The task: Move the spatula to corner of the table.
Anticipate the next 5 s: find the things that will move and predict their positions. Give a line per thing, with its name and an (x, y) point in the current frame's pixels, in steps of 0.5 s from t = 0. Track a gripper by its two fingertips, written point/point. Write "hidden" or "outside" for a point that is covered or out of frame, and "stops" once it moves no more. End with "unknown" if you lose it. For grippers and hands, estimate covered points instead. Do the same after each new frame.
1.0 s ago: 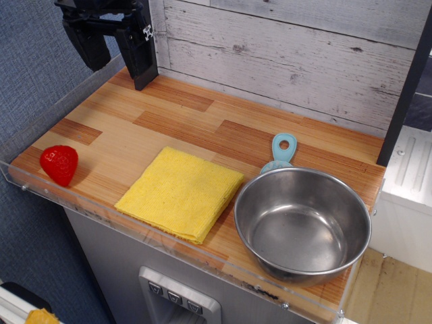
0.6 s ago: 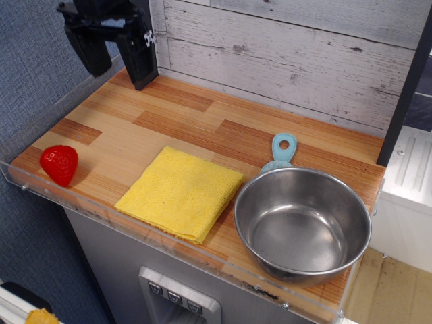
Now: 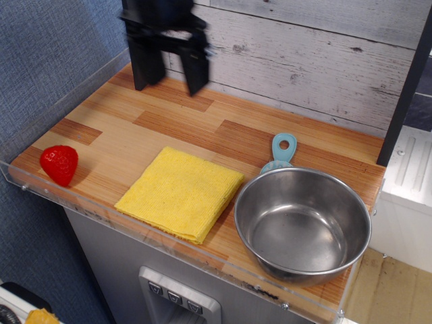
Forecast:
light blue brush: (279, 163) (279, 163) (279, 163) (279, 163) (279, 163) (283, 162) (287, 161) stops
black robot gripper: (153, 83)/(194, 94) (190, 108)/(233, 122) (207, 106)/(246, 117) (243, 119)/(282, 136) (244, 134)/(281, 157) (236, 153)/(278, 170) (235, 153)/(283, 165) (243, 133)/(293, 144) (264, 136)/(314, 146) (253, 151)/(297, 164) (259, 161)/(294, 169)

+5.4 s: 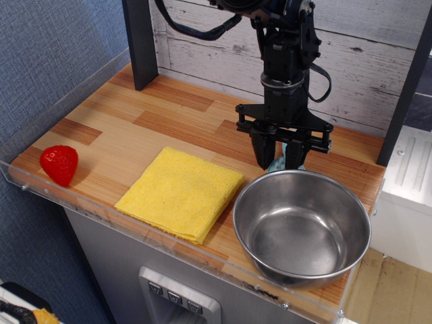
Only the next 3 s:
light blue brush: (288, 159) (262, 152) (207, 106) (162, 109) (117, 112) (121, 118) (122, 119)
black robot gripper: (265, 169)/(292, 173) (241, 156)/(262, 160) (187, 109)/(205, 113) (139, 118)/(153, 120) (91, 126)/(100, 127) (88, 59)/(115, 62) (132, 25)/(175, 32)

